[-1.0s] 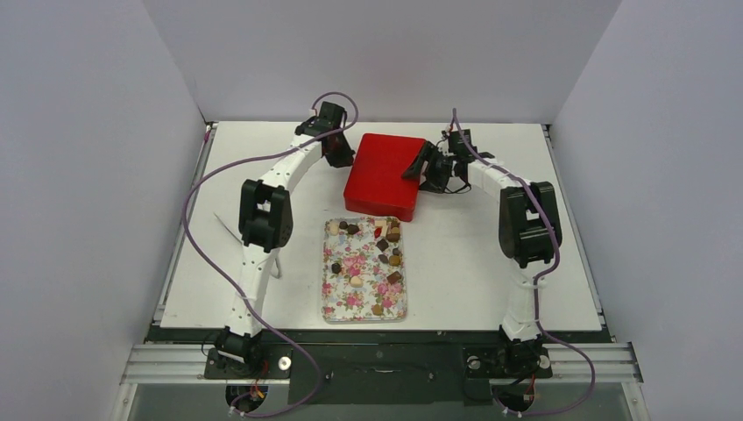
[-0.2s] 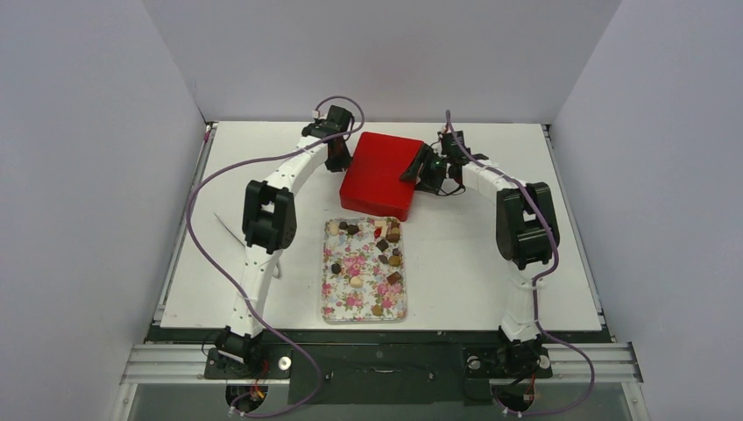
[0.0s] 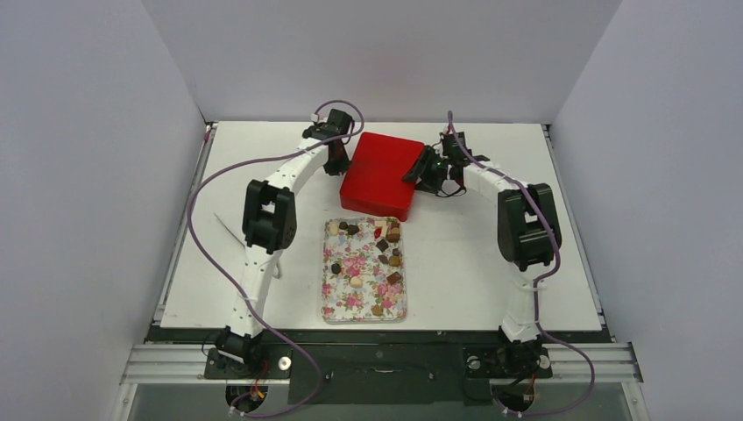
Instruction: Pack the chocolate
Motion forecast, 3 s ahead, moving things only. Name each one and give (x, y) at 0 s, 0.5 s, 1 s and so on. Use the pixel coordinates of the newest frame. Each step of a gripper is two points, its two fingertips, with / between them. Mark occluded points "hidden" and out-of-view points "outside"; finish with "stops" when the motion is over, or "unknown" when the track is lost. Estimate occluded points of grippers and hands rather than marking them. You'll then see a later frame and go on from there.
robot's left gripper: (342, 174)/(342, 174) (337, 175)/(341, 173) (342, 161)/(346, 160) (352, 178)/(355, 178) (349, 171)/(353, 170) (312, 156)/(345, 151) (293, 181)/(327, 178)
robot's right gripper: (403, 181)/(411, 187) (401, 183)/(412, 190) (399, 191)/(414, 200) (403, 202)/(407, 204) (406, 200)/(421, 207) (423, 149)/(441, 160) (441, 164)/(460, 174)

